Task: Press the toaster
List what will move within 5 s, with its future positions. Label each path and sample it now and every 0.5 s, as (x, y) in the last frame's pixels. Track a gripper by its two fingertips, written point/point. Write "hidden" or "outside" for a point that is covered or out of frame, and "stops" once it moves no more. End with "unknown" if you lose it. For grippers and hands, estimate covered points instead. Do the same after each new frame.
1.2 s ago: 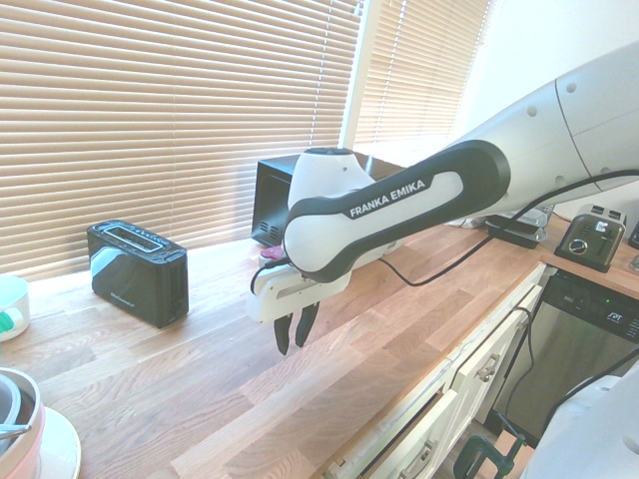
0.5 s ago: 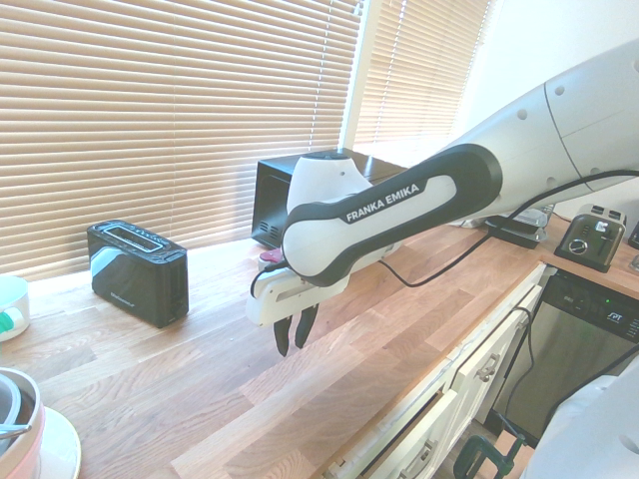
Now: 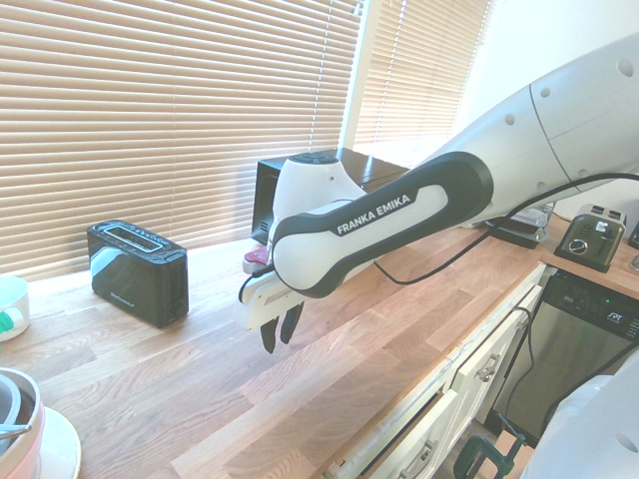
robot gripper: (271, 353)/(286, 344) (249, 325)/(264, 314) (220, 295)/(236, 284) (198, 267)/(214, 257) (179, 266)/(196, 255) (174, 269)/(190, 258) (177, 268)/(184, 263) (174, 259)/(179, 257) (173, 260)/(178, 257) (172, 266)/(177, 263) (170, 271)/(175, 268)

